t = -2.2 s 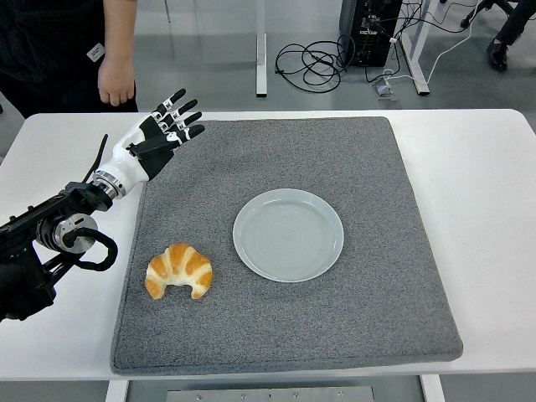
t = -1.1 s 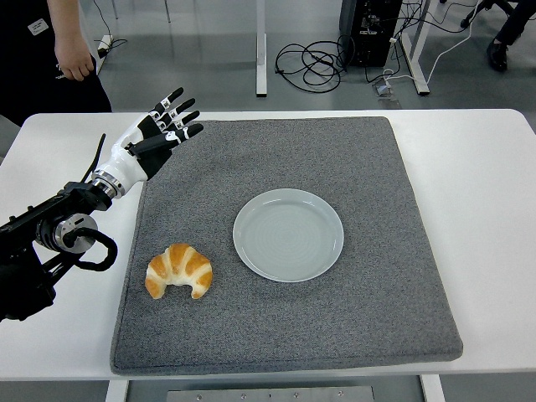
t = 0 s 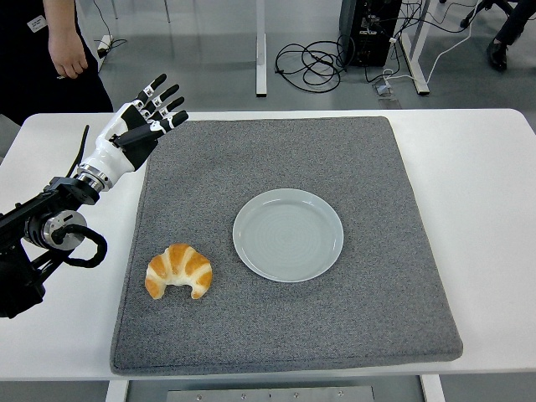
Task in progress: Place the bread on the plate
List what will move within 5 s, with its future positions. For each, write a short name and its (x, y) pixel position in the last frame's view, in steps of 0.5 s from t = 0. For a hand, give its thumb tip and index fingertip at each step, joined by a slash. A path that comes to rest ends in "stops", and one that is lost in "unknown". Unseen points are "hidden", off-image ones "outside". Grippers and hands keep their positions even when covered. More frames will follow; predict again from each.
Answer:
white and black robot hand: (187, 115)/(165, 75) (184, 87)/(160, 34) (216, 95)/(206, 16) (221, 140)/(246, 48) (182, 202)/(226, 125) (162, 249)/(215, 181) (155, 276)/(207, 215) (167, 287)/(213, 227) (170, 293)/(214, 233) (175, 296)/(216, 236) (176, 290)/(211, 243)

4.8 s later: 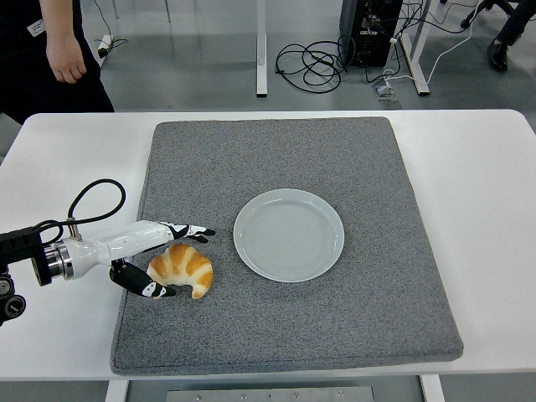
croissant: (179, 269) (178, 270) (175, 236) (166, 192) (192, 140) (273, 160) (305, 182) (300, 208) (291, 225) (283, 227) (280, 224)
white and black robot hand: (175, 293)/(215, 233) (177, 287)/(205, 256) (176, 251)/(202, 222) (165, 207)/(193, 178) (191, 155)/(220, 127) (271, 174)/(303, 150) (303, 196)/(333, 174) (299, 221)/(325, 199) (290, 237)/(315, 215) (282, 239)/(306, 217) (279, 237)/(305, 208)

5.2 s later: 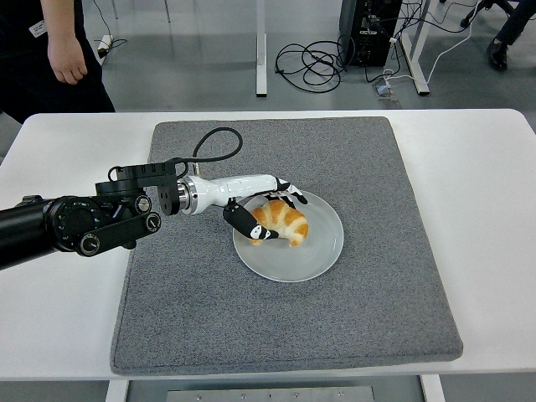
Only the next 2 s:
white and black robot hand: (278, 235)/(307, 203) (276, 242)/(311, 185) (277, 203)/(300, 139) (255, 138)/(254, 72) (221, 95)/(205, 39)
bystander's hand: (86, 71)/(82, 80) (79, 75)/(74, 82) (71, 79)/(65, 85) stops

